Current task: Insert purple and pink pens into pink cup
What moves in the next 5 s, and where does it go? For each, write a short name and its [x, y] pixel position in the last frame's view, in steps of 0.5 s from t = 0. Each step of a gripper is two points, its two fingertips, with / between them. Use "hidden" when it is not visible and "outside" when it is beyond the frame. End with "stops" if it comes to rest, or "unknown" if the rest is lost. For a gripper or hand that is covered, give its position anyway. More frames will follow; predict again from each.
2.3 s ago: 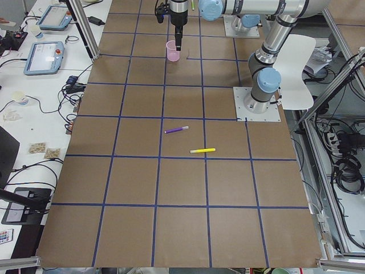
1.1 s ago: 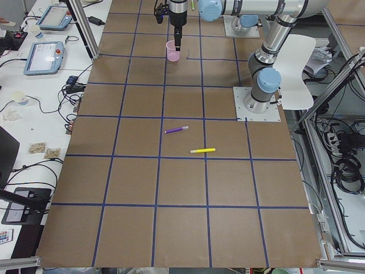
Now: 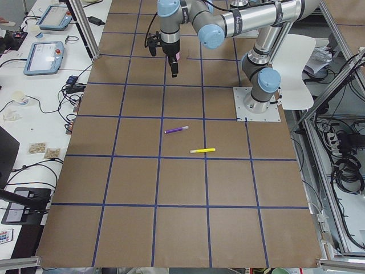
purple pen: [177, 130] [177, 130] [177, 130] [177, 130] [177, 130] [177, 130] [177, 130] [177, 130] [177, 130] [174, 127] [168, 122]
left gripper: [175, 77]/[175, 73] [171, 89]/[172, 84] [168, 101]/[169, 97] [168, 115]/[170, 111] [169, 128]/[170, 123] [168, 132]/[169, 127] [168, 135]/[168, 130] [168, 134]/[167, 130] [167, 133]/[167, 130] [164, 130]/[163, 127] [158, 125]/[158, 122]

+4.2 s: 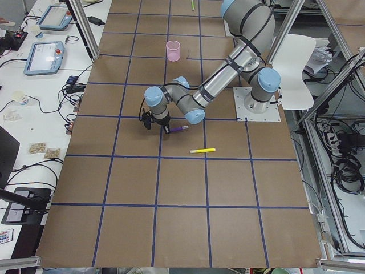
purple pen: [177, 130] [171, 125] [165, 120] [160, 116] [158, 112] [157, 110] [155, 105] [151, 83] [147, 63] [154, 54] [162, 45]
pink pen: hidden hidden hidden [168, 31] [171, 37] [173, 44] [174, 48] stops
left gripper: [167, 133]/[167, 130] [161, 128]/[161, 125] [155, 123]/[155, 120] [150, 118]/[151, 115] [149, 114]/[149, 111] [148, 112]/[148, 109] [146, 106]/[147, 103] [142, 83]/[143, 80] [138, 62]/[139, 59] [146, 53]/[147, 50] [154, 44]/[156, 41]
right gripper: outside outside outside [168, 23]/[172, 23] [171, 29]/[174, 30] [171, 33]/[177, 34] [170, 33]/[179, 34] outside outside outside outside

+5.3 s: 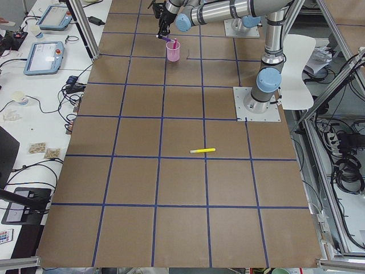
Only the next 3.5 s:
purple pen: [167, 39] [169, 42] [171, 45] [172, 49] stops
left gripper: [159, 38]/[161, 35] [161, 41]/[163, 38] [163, 44]/[165, 40] [165, 46]/[168, 40] [159, 45]/[162, 40] [155, 44]/[158, 41] [163, 48]/[165, 44] [172, 52]/[172, 47]

